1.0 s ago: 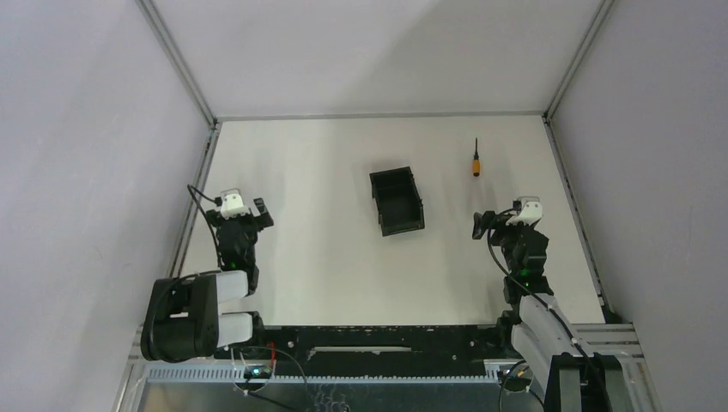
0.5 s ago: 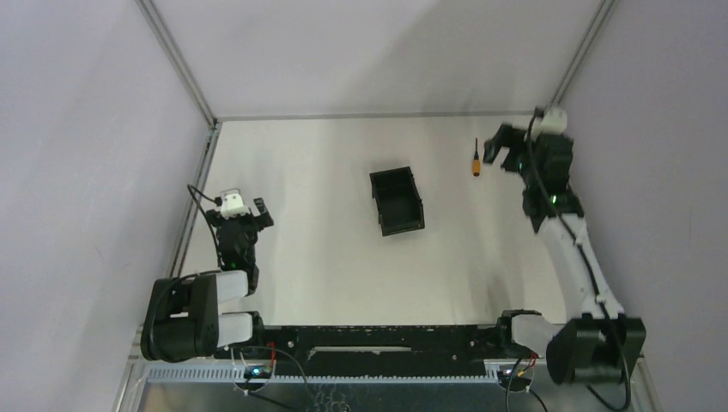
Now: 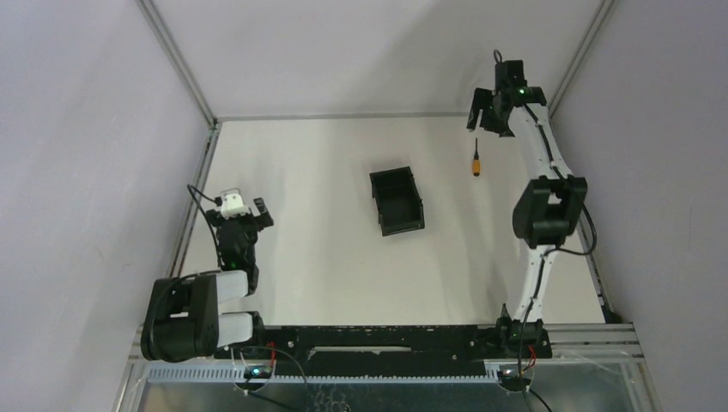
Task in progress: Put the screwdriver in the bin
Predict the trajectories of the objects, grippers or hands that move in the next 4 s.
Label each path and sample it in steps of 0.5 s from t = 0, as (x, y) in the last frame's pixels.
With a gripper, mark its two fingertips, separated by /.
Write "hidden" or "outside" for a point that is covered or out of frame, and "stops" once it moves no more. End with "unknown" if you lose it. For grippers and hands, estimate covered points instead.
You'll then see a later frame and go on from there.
orange-handled screwdriver: (475, 158) (475, 158) (465, 153) (443, 141) (400, 183) (400, 198) (399, 208) stops
right gripper: (469, 130)/(489, 132) (462, 158)/(485, 163) (461, 161)/(469, 163) (443, 154)/(451, 156) (402, 191)/(410, 188) (402, 201)/(408, 199) (406, 192)/(425, 191) (450, 172)/(471, 174) (489, 178)/(508, 184)

